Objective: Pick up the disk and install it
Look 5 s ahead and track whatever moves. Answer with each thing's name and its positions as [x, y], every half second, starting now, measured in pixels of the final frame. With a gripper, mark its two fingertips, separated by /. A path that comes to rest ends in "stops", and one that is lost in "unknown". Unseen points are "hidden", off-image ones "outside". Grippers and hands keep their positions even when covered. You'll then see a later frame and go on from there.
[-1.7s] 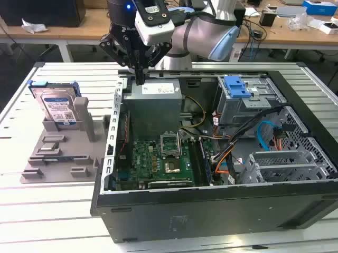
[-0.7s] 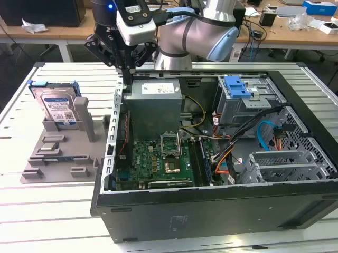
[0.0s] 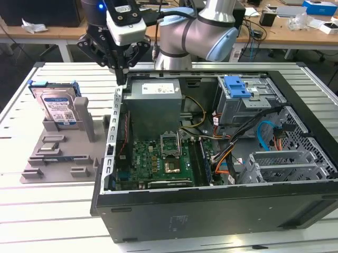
gripper: [121, 82]/[121, 82] [111, 82]/[111, 82] [107, 82]/[106, 82] [103, 82]/[102, 82] [98, 82]/[97, 82] [95, 82]/[94, 82] [92, 82]/[91, 82] [88, 82]/[88, 82] [84, 82]/[84, 82] [81, 82]/[81, 82] [78, 82]/[78, 82]

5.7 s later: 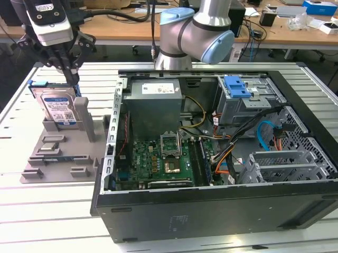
gripper: [74, 82]/[73, 82] [71, 82]/[70, 82] [66, 83]/[66, 83] [62, 83]/[62, 83] [58, 83]/[58, 83] [53, 83]/[53, 83] [49, 83]/[48, 83] [44, 83]/[44, 83] [39, 83]/[39, 83] [35, 83]/[34, 83] [33, 84]/[33, 84]

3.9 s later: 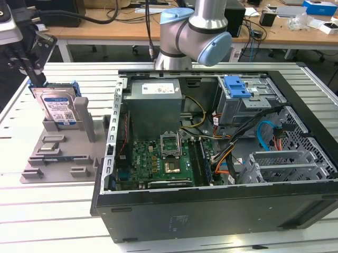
gripper: [40, 83]/[40, 83] [36, 83]/[35, 83] [33, 84]/[33, 84] [32, 83]/[31, 83] [28, 82]/[28, 82] stops

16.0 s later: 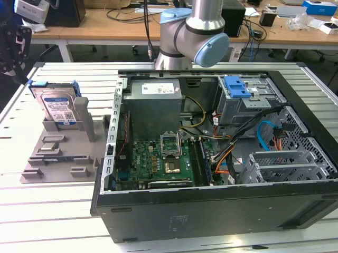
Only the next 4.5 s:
gripper: [22, 82]/[21, 82] [21, 82]/[21, 82] [21, 82]/[21, 82] [21, 82]/[21, 82] [20, 82]/[20, 82] [20, 82]/[20, 82] [22, 80]/[18, 85] [24, 77]/[16, 87] [25, 76]/[17, 86] [27, 73]/[20, 82]

